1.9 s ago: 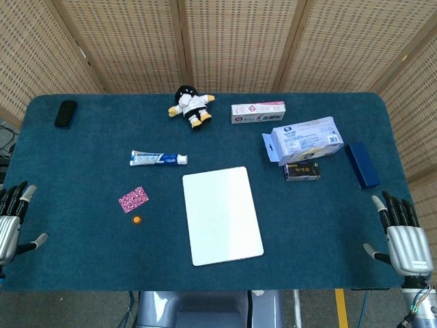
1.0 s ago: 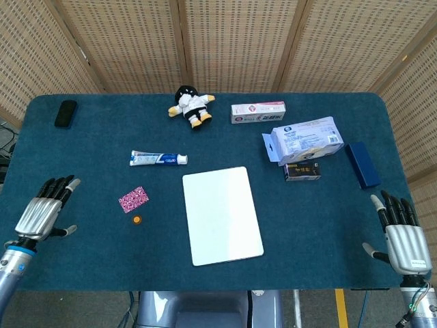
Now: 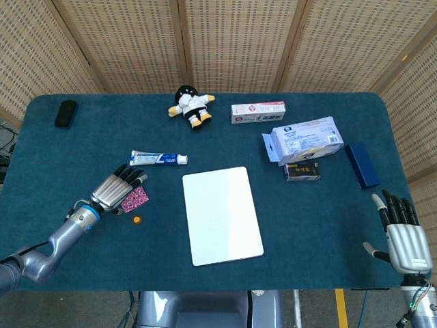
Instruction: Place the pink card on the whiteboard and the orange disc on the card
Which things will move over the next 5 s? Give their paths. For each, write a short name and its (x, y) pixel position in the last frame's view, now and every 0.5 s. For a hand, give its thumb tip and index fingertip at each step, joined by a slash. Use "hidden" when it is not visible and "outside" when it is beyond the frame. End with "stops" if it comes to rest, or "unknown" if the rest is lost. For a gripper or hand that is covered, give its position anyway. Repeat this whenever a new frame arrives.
pink patterned card: (134, 200) (134, 200) (134, 200) (134, 200) (133, 200) (134, 197) (149, 196) (188, 206) (213, 207) (219, 203) (219, 203)
left robot hand: (123, 210)/(146, 176) (124, 211)/(149, 181) (124, 211)/(149, 186) (125, 211)/(146, 188) (125, 209)/(145, 187) (128, 205)/(146, 183) (144, 203)/(162, 183) (183, 212)/(202, 192) (204, 217)/(228, 190) (197, 213)/(226, 180) (153, 221)/(171, 199)

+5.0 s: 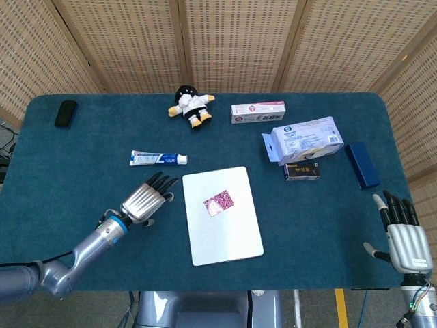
small orange disc: (137, 219) (137, 219) (137, 219) (137, 219) (137, 219) (138, 216) (163, 200) (198, 200) (214, 200) (217, 202) (218, 202)
left robot hand: (153, 221)/(171, 199) (134, 224)/(146, 208) (129, 229)/(140, 213) (132, 225)/(141, 212) (134, 225)/(141, 214) (135, 220)/(141, 211) (161, 205)/(166, 195) (195, 205)/(201, 195) (210, 206)/(217, 195) (211, 207)/(229, 181) (181, 195)/(201, 156)

